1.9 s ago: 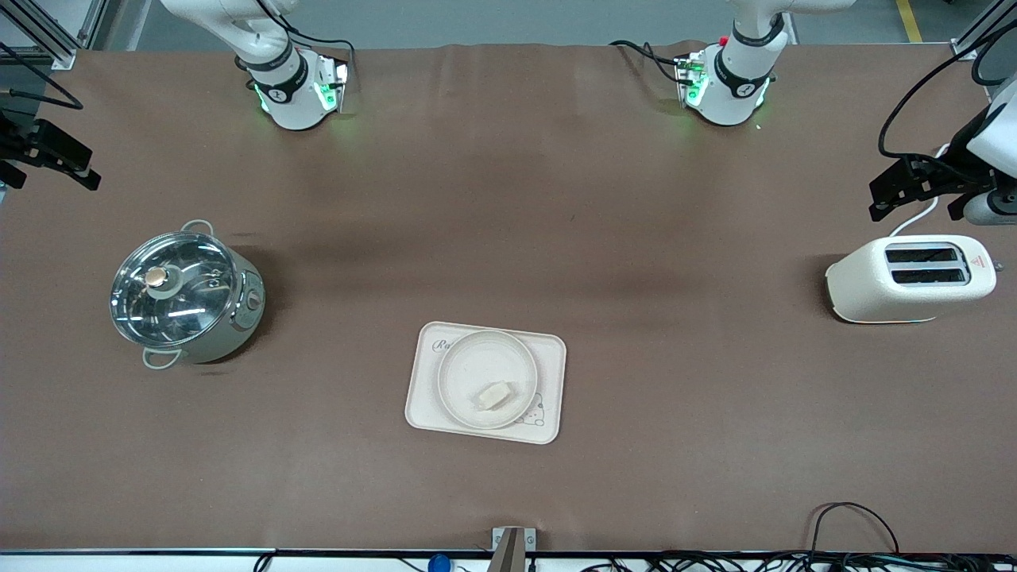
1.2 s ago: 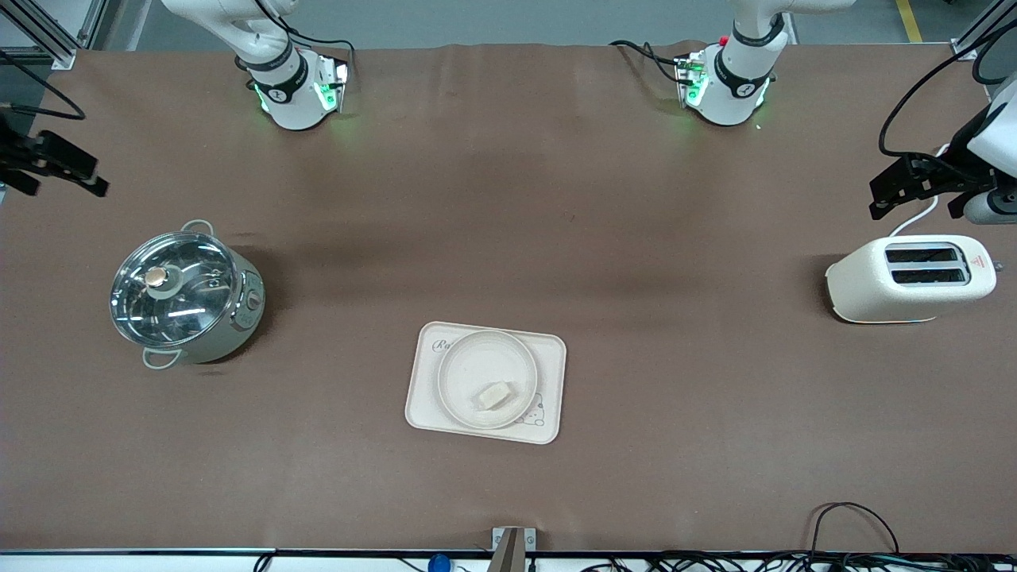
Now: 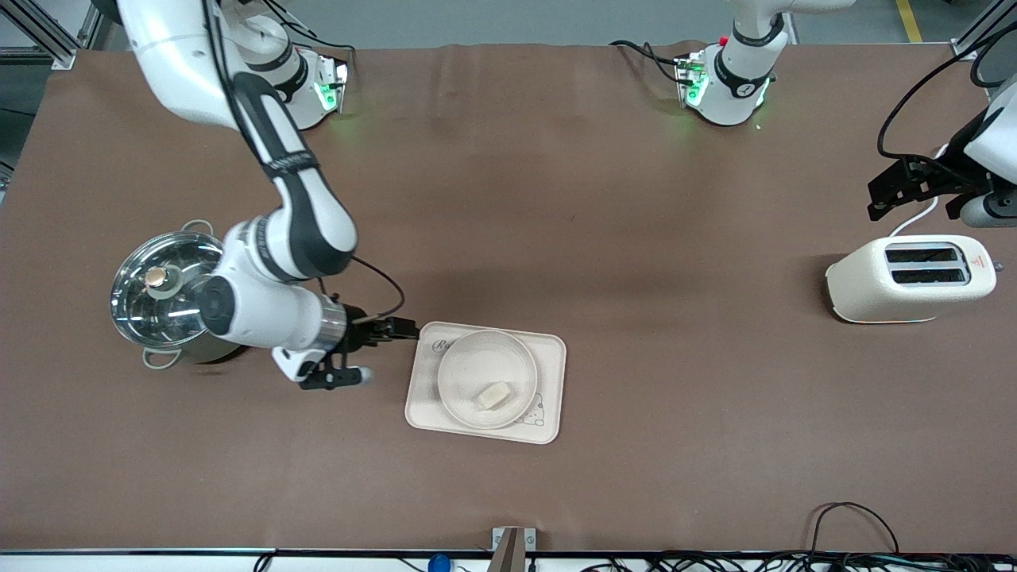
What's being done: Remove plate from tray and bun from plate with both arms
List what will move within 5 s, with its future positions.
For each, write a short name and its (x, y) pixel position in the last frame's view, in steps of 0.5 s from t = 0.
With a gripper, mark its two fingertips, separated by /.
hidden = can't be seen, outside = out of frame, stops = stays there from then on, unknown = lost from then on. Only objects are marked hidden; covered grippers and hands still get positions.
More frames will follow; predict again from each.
round cream plate: (488, 378) (488, 378) (490, 378) (491, 377) (492, 377) (499, 341) (510, 272) (513, 257) (508, 259) stops
small pale bun: (494, 394) (494, 394) (496, 396) (499, 394) (502, 393) (509, 357) (520, 288) (522, 271) (518, 272) stops
robot's right gripper: (378, 342)/(417, 336) (401, 362)/(438, 357) (421, 373)/(455, 372) (437, 373)/(459, 372) (445, 378)/(447, 378) (452, 358)/(454, 358) (465, 277)/(467, 277) (471, 256)/(473, 256) (464, 263)/(466, 263) (454, 267)/(472, 263) (442, 274)/(477, 264)

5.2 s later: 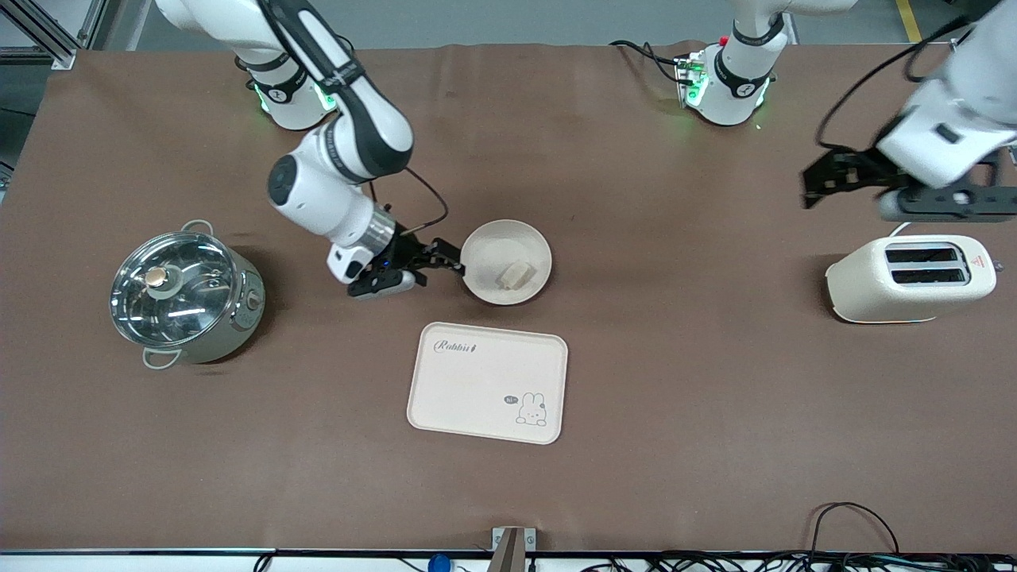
small pale bun: (513, 275) (513, 275) hidden hidden (513, 275) (513, 275) (513, 275) hidden hidden (698, 344) (696, 337)
robot's left gripper: (806, 204)/(873, 205) (584, 262)/(639, 261) (515, 299)/(563, 298) (491, 283)/(535, 280) (493, 268)/(534, 265) (497, 264)/(533, 262) (511, 272)/(520, 271) (537, 278)/(542, 278) (676, 322)/(680, 322) (707, 339)/(714, 340) (696, 339)/(735, 345)
robot's right gripper: (426, 282)/(461, 272) (281, 286)/(324, 274) (117, 225)/(176, 218) (40, 202)/(107, 200) (24, 191)/(94, 189) stops

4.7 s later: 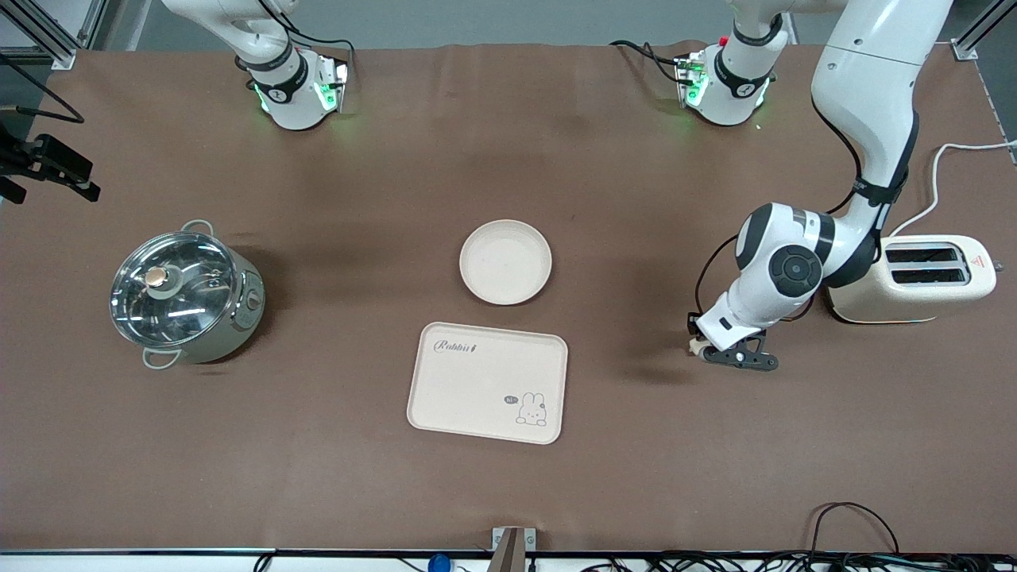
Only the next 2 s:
robot's left gripper: (699, 337)/(718, 340) (716, 334)/(766, 339) (793, 288)/(855, 289) (865, 218)/(935, 217) (847, 208)/(916, 211)

